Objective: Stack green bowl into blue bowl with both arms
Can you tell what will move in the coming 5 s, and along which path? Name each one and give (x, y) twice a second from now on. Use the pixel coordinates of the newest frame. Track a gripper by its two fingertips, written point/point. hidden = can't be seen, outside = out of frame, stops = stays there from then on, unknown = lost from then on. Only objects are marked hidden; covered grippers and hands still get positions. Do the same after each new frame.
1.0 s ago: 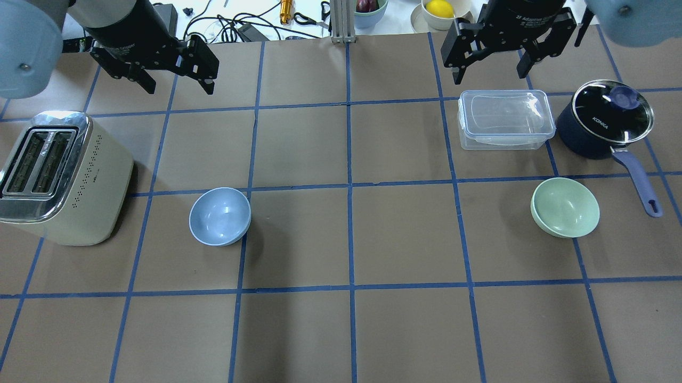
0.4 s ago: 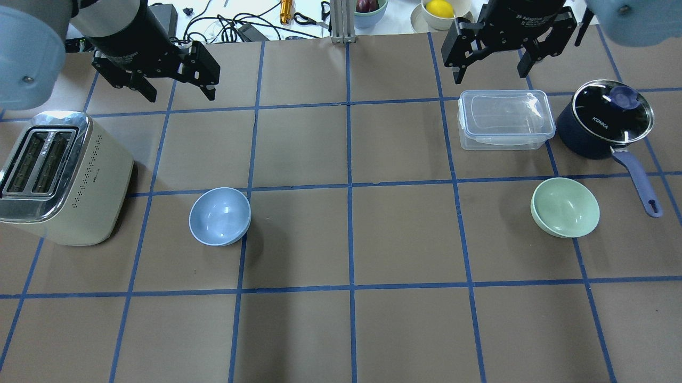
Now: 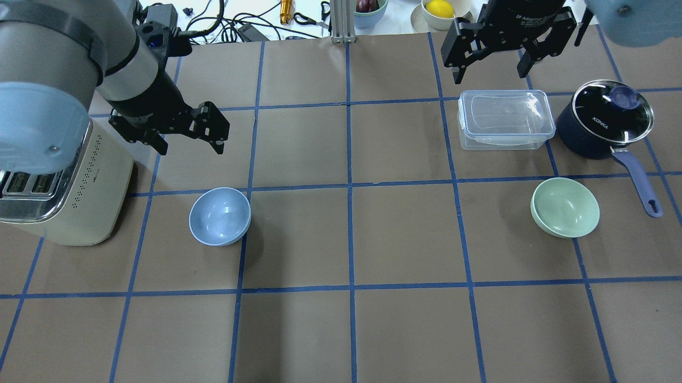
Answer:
blue bowl: (220, 216) (220, 216) (220, 216) (220, 216) (227, 214) (273, 194) (322, 182) (348, 183) (359, 183) stops
green bowl: (565, 207) (565, 207) (565, 207) (565, 207) (565, 207) (565, 207) (565, 207) (565, 207) (560, 208) (545, 193) (488, 161)
robot's left gripper: (167, 149)/(219, 148) (197, 208)/(243, 209) (223, 222)/(264, 221) (235, 215)/(270, 215) (252, 214)/(259, 214) (286, 185)/(288, 184) (351, 175)/(352, 175) (373, 173)/(375, 172) (332, 139)/(365, 138) (252, 116)/(301, 115) (155, 105)/(210, 105)
robot's right gripper: (458, 79)/(517, 74) (458, 80)/(516, 75) (460, 81)/(518, 76) (467, 80)/(526, 77) (513, 85)/(570, 86) (559, 111)/(609, 110) (576, 170)/(619, 166) (570, 205)/(609, 201) (583, 210)/(594, 209) (581, 195)/(583, 195) (521, 164)/(523, 164)

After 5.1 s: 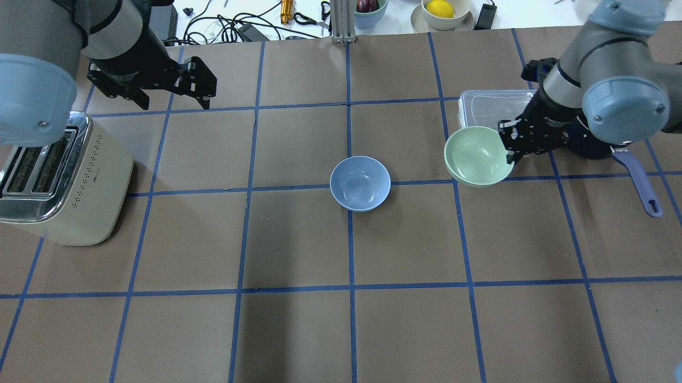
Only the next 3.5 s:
green bowl: (478, 156) (397, 159) (362, 173) (360, 179) stops
robot's right gripper: (509, 161)/(511, 161) (427, 166)/(429, 166) (393, 176)/(395, 177) (384, 176)/(395, 178) (394, 131)/(438, 135) (445, 91)/(499, 91) (496, 104)/(554, 103) (495, 108)/(554, 108)

